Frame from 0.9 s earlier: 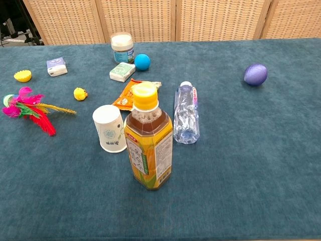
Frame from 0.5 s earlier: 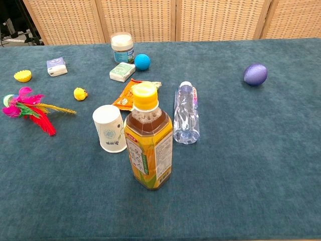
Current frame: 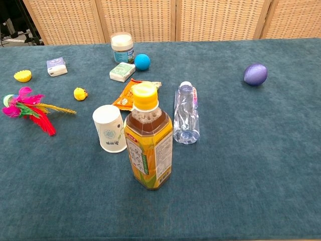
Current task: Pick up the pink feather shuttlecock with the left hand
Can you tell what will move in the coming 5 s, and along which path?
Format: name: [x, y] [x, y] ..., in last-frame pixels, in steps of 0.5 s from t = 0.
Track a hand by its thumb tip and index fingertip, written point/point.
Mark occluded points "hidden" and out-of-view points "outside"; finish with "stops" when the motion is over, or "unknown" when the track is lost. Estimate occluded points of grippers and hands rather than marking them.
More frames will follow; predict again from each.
pink feather shuttlecock: [29, 107] [29, 107] [29, 107] [29, 107] [29, 107] [29, 107] [29, 107] [29, 107] [29, 108] [29, 109] [29, 101]
left robot hand: outside outside outside outside [0, 105]/[9, 92] [6, 110]/[20, 98] [10, 116]/[25, 107] [11, 116]/[24, 107] [16, 114]/[28, 107] [20, 112]/[28, 109] [19, 93]/[25, 90]

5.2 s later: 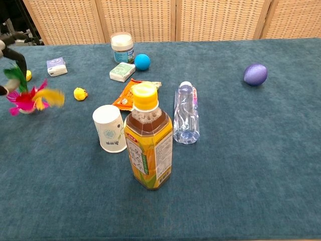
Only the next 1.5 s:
pink feather shuttlecock: [29, 95] [28, 74] [19, 84] [14, 85]
left robot hand: [18, 82]/[24, 77] [4, 65]/[5, 47] outside outside

